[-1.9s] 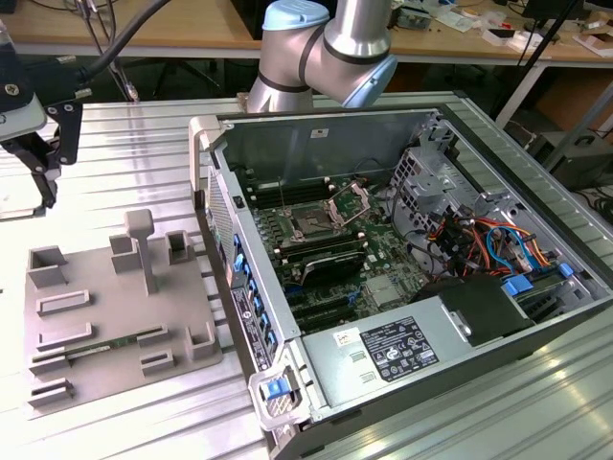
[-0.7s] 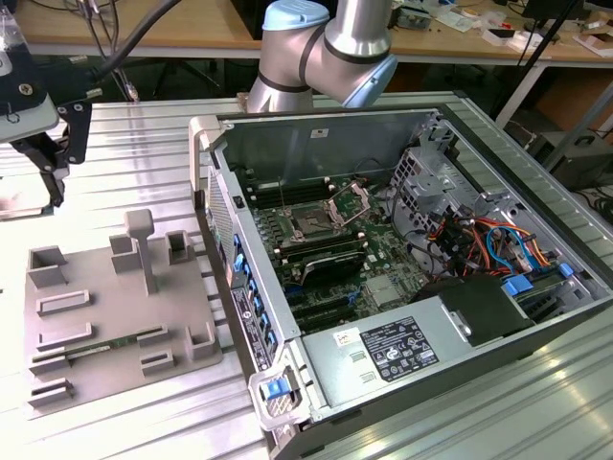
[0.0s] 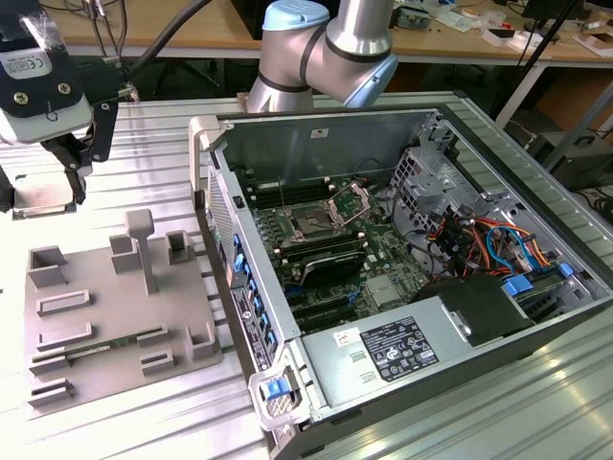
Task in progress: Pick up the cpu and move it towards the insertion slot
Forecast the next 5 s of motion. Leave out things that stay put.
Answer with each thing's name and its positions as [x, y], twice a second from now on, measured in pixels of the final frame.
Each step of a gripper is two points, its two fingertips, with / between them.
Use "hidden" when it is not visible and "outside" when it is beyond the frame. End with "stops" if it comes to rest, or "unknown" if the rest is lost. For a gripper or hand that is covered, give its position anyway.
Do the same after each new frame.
silver square CPU chip: [42, 195] [51, 194] [58, 193] [62, 193] [66, 192] [70, 192] [74, 192] [77, 192] [81, 191] [85, 191] [87, 190]
gripper: [76, 192]/[14, 200] [88, 191]/[28, 198] [91, 191]/[32, 198] [94, 190]/[35, 198] [98, 190]/[39, 197] [102, 189]/[43, 197] [106, 189]/[48, 196] [108, 189]/[51, 196] [113, 188]/[55, 195] [116, 188]/[59, 195] [119, 187]/[62, 195]

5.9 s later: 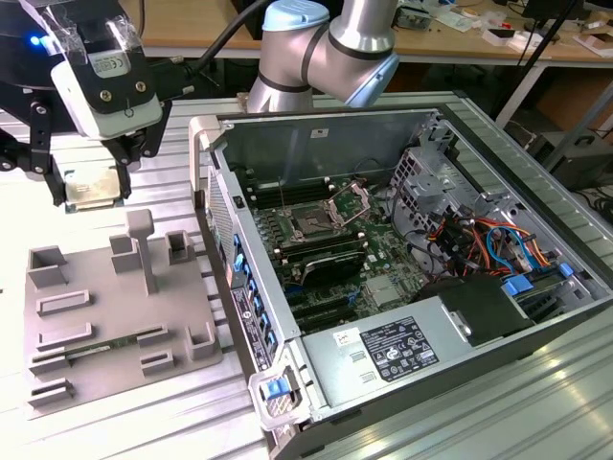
silver square CPU chip: [92, 190] [94, 189] [95, 189] [97, 189] [101, 189] [104, 188] [107, 188] [110, 187] [114, 187] [118, 186] [122, 186]
gripper: [122, 187]/[65, 194] [123, 187]/[67, 194] [125, 187]/[69, 194] [127, 187]/[71, 194] [130, 186]/[74, 193] [133, 186]/[77, 193] [135, 186]/[80, 193] [139, 185]/[85, 192] [143, 185]/[88, 192] [146, 184]/[92, 191] [150, 184]/[96, 191]

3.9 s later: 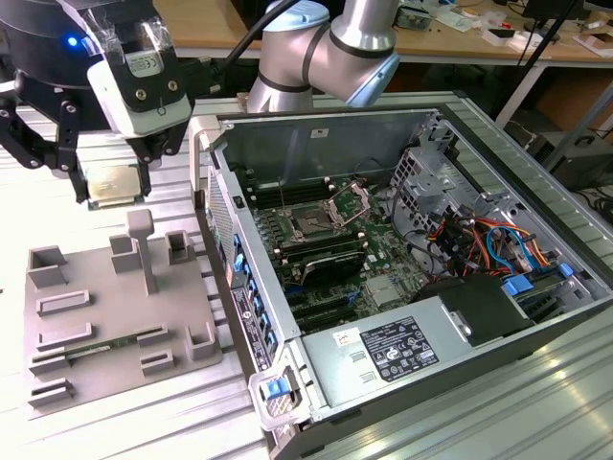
silver square CPU chip: [113, 187] [117, 186] [121, 186] [125, 186] [127, 185] [131, 185] [137, 184] [141, 184] [146, 183] [149, 183] [151, 182]
gripper: [142, 185]/[88, 192] [146, 184]/[92, 191] [149, 184]/[95, 191] [152, 184]/[99, 190] [155, 183]/[102, 190] [159, 183]/[106, 190] [163, 182]/[110, 189] [167, 182]/[115, 189] [172, 181]/[120, 188] [175, 181]/[124, 188] [178, 181]/[127, 187]

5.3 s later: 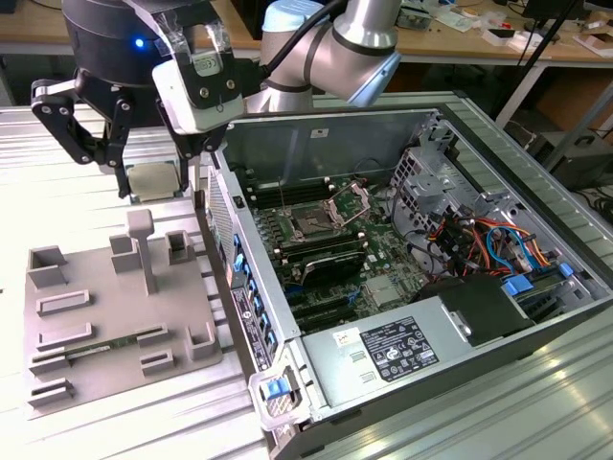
silver square CPU chip: [153, 182] [158, 181] [162, 181] [167, 180] [172, 180] [177, 180] [180, 179] [184, 179] [188, 178] [192, 178] [196, 178]
gripper: [180, 181]/[129, 187] [183, 180]/[132, 187] [188, 180]/[138, 186] [192, 179]/[143, 185] [196, 179]/[147, 185] [201, 178]/[153, 184] [204, 178]/[156, 184] [207, 178]/[159, 184] [211, 177]/[164, 183] [215, 177]/[167, 183] [219, 177]/[172, 182]

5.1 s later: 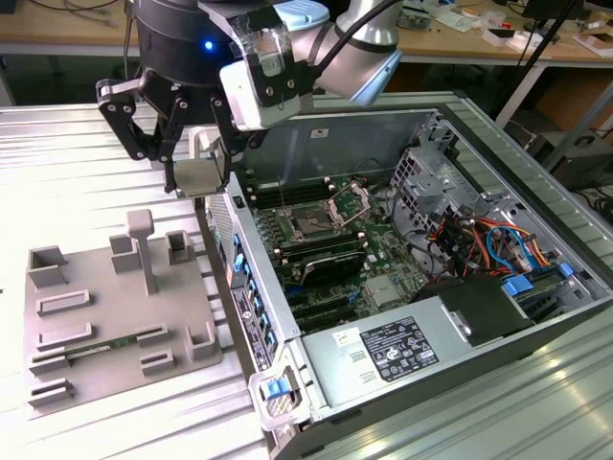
silver square CPU chip: [197, 177] [202, 177] [207, 177] [209, 175] [212, 175] [214, 175] [216, 176] [220, 176] [223, 176] [226, 176] [230, 176]
gripper: [220, 176]/[173, 182] [224, 176]/[178, 182] [230, 176]/[184, 182] [231, 173]/[186, 179] [234, 174]/[189, 179] [235, 174]/[191, 180] [238, 175]/[193, 180] [240, 175]/[196, 180] [243, 175]/[200, 181] [246, 175]/[202, 181] [249, 175]/[205, 181]

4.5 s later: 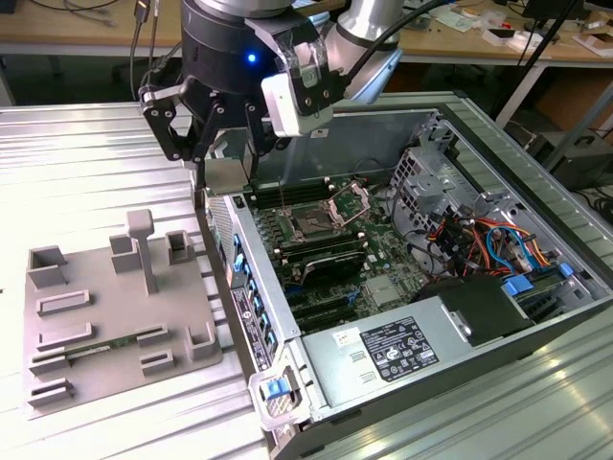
silver square CPU chip: [226, 176] [230, 176] [234, 176] [238, 175] [242, 174] [246, 174] [250, 174] [253, 174] [259, 173] [262, 173] [264, 173]
gripper: [246, 175]/[202, 181] [249, 175]/[205, 181] [254, 175]/[212, 180] [258, 174]/[215, 180] [262, 174]/[220, 180] [265, 174]/[224, 179] [268, 173]/[227, 179] [274, 173]/[233, 178] [277, 173]/[236, 178] [280, 172]/[239, 178] [283, 172]/[243, 177]

